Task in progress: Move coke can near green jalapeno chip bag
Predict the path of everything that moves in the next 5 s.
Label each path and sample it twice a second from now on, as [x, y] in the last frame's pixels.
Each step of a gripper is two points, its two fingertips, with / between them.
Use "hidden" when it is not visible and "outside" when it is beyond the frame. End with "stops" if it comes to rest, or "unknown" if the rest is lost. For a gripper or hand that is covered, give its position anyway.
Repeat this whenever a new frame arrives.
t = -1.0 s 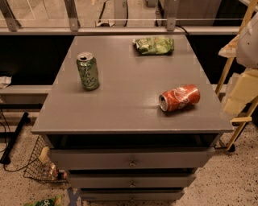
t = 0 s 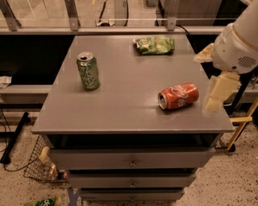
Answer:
red coke can: [178, 96] [179, 97] [178, 96] [178, 96] [178, 96] [180, 93] [187, 80] [193, 68] [191, 64] [183, 52] [176, 45]
robot gripper with yellow fingers: [207, 114]/[194, 59] [196, 111]/[179, 63] [193, 112]/[175, 70] [190, 109]/[177, 77] [186, 105]/[179, 84] [187, 101]/[181, 81] [192, 89]/[188, 70] [196, 77]/[195, 58] [193, 74]/[194, 55] [186, 61]/[187, 44] [177, 54]/[180, 39]

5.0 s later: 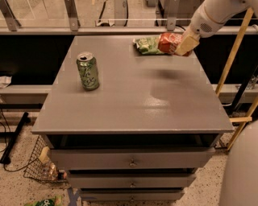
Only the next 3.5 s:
red coke can: [176, 45] [168, 46] [162, 47] [161, 48] [160, 50] [159, 53] [160, 56] [160, 56]
robot gripper with yellow fingers: [177, 54]/[180, 39] [168, 54]/[172, 40] [162, 55]/[166, 41] [160, 56]/[165, 42] [159, 58]/[164, 43] [158, 60]/[163, 44] [156, 63]/[162, 42] [154, 66]/[162, 40]

